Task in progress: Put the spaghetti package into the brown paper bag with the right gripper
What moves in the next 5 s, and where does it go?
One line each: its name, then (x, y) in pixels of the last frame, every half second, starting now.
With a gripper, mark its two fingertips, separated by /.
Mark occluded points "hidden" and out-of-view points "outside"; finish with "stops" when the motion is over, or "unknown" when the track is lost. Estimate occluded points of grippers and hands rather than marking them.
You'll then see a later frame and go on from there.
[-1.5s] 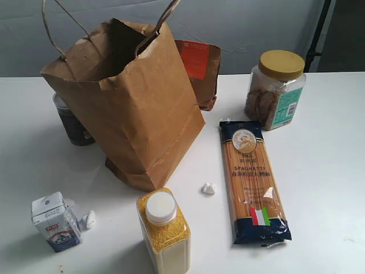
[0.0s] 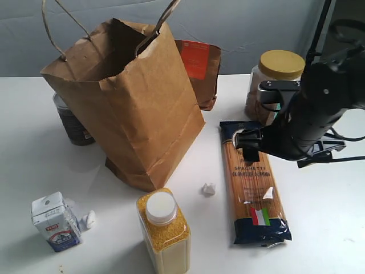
spaghetti package: (253, 181) (253, 181) (253, 182) (270, 160) (287, 139) (242, 68) (171, 16) (113, 7) (102, 10) hidden (122, 13)
brown paper bag with handles: (131, 103) (131, 103) (131, 103) (131, 103) (131, 103) (131, 103) (131, 102) (132, 97) (139, 91) (153, 93) (151, 95)
robot's right gripper: (247, 163)/(296, 163) (231, 174)/(273, 169) (232, 179)/(263, 175) (240, 179)/(260, 181) (271, 124)/(293, 126) outside outside outside outside outside outside

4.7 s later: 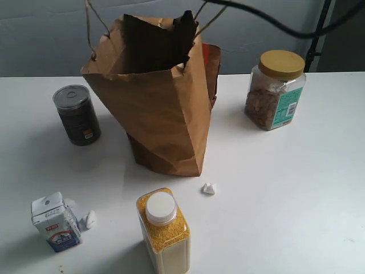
spaghetti package: hidden (130, 21) (147, 37) hidden hidden hidden hidden hidden hidden hidden hidden
brown paper bag with handles: (158, 93) (153, 95) (157, 97) (161, 102) (165, 107) stops
robot's right gripper: outside outside (130, 23)/(149, 18) (127, 32)/(161, 27) outside outside outside outside outside stops

